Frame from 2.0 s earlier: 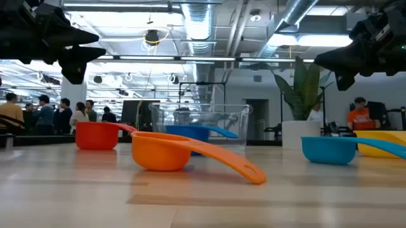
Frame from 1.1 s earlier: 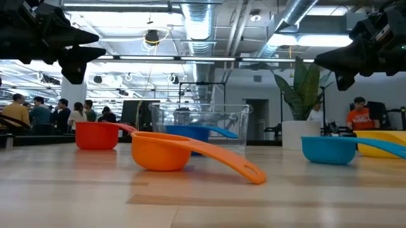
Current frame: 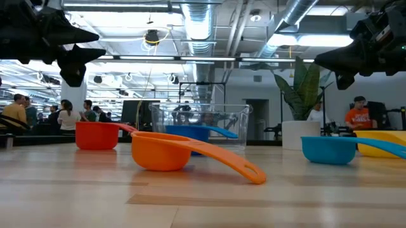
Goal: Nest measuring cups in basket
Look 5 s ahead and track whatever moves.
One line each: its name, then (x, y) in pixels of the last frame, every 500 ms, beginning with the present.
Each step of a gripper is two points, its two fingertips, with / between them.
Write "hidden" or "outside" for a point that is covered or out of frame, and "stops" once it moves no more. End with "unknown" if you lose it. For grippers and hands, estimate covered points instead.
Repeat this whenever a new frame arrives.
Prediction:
robot's left gripper: (105, 53)/(99, 40) (109, 64)/(110, 52) (108, 67)/(110, 56) (89, 3)/outside outside (137, 8)/(139, 4) (133, 62)/(134, 63) (121, 75)/(120, 77) (120, 87)/(119, 89) (104, 104)/(100, 108) (106, 116)/(99, 119)
robot's right gripper: (318, 58)/(316, 62) (321, 41)/(318, 46) (322, 32)/(319, 38) outside outside outside outside/(290, 3) (300, 39)/(298, 46) (314, 108)/(314, 114) (284, 83)/(284, 89) (261, 60)/(262, 67)

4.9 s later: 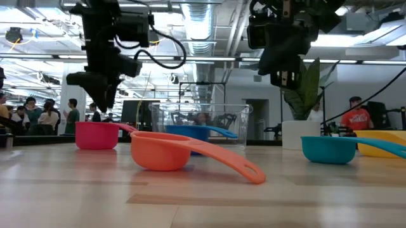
pinkish-red measuring cup: (100, 135) (102, 135) (104, 135) (106, 135) (103, 135) (100, 135) (117, 101) (150, 57) (188, 82) (199, 101) (203, 112)
robot's left gripper: (109, 110)/(103, 114) (106, 124)/(99, 126) (115, 115)/(110, 116) (105, 122)/(101, 123) (102, 131)/(100, 132) (99, 140)/(98, 140) (125, 101)/(125, 101) (166, 65)/(166, 65) (204, 82)/(204, 82) (211, 107)/(211, 107) (219, 108)/(219, 108)
robot's right gripper: (265, 64)/(266, 71) (257, 56)/(257, 63) (256, 57)/(256, 64) (254, 59)/(254, 66) (255, 59)/(255, 65) (255, 58)/(256, 65) (256, 57)/(257, 64) (270, 45)/(269, 53) outside/(322, 3) outside outside

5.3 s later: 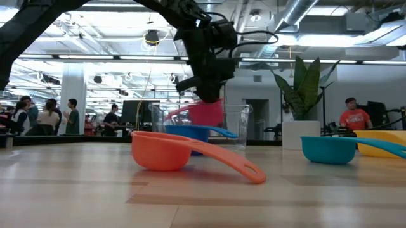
pinkish-red measuring cup: (204, 113) (203, 123) (201, 132) stops
robot's left gripper: (217, 112)/(217, 112) (216, 114)/(212, 118) (194, 66)/(194, 66) (157, 64)/(154, 61) (192, 99)/(189, 100) (200, 109)/(200, 109) (199, 120)/(199, 120) (188, 128)/(188, 128) (187, 121)/(187, 121) (180, 124)/(180, 124) (185, 122)/(185, 122)

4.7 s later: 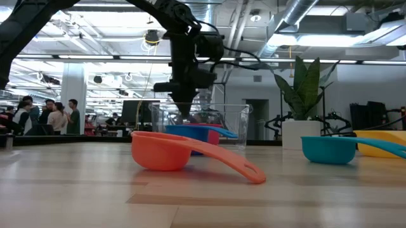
dark blue measuring cup: (191, 139) (191, 139) (191, 139) (191, 139) (191, 139) (191, 139) (191, 139) (182, 139) (179, 139) (171, 139) (168, 139)
robot's left gripper: (186, 118)/(186, 118) (186, 124)/(186, 124) (186, 125)/(186, 125) (183, 124)/(183, 124) (182, 84)/(182, 84) (167, 62)/(167, 62) (266, 91)/(266, 91) (180, 120)/(180, 120) (248, 94)/(248, 94) (183, 123)/(183, 123) (178, 71)/(178, 71)
robot's right gripper: outside outside outside outside outside outside outside outside outside outside outside/(384, 1)

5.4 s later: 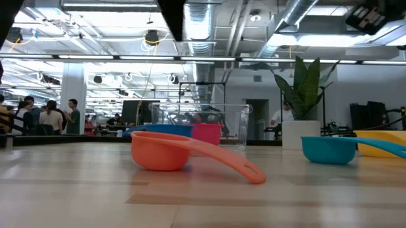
dark blue measuring cup: (166, 139) (166, 139) (166, 139) (165, 139) (163, 138) (189, 95) (206, 53) (202, 96) (202, 101) (202, 106) (202, 131)
robot's left gripper: (177, 41)/(177, 41) (136, 70)/(136, 70) (161, 84)/(160, 82) (170, 112)/(161, 113) (167, 155)/(160, 160) (209, 85)/(209, 85) (212, 55)/(212, 55) (210, 105)/(210, 105) (213, 110)/(213, 110) (211, 110)/(211, 110) (209, 111)/(212, 110)
robot's right gripper: (402, 4)/(392, 13) (386, 13)/(378, 21) (357, 19)/(352, 25) (361, 23)/(356, 29) (362, 23)/(357, 29) (365, 22)/(359, 28) (365, 22)/(359, 28) (364, 22)/(359, 28) (365, 21)/(360, 28) (369, 19)/(364, 26) (387, 12)/(379, 19)

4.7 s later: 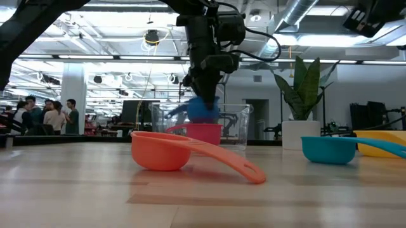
dark blue measuring cup: (201, 110) (203, 131) stops
robot's left gripper: (209, 110)/(210, 110) (209, 110)/(212, 110) (225, 58)/(228, 55) (192, 41)/(191, 39) (157, 62)/(154, 61) (125, 43)/(124, 43) (109, 52)/(108, 53) (108, 56)/(105, 57) (114, 58)/(112, 59) (152, 59)/(150, 60) (148, 62)/(147, 63)
robot's right gripper: (380, 15)/(373, 22) (386, 12)/(379, 19) (385, 12)/(378, 20) (404, 36)/(397, 42) outside outside outside (345, 139)/(346, 138) (355, 111)/(356, 111) (380, 98)/(381, 99) (397, 108)/(397, 108)

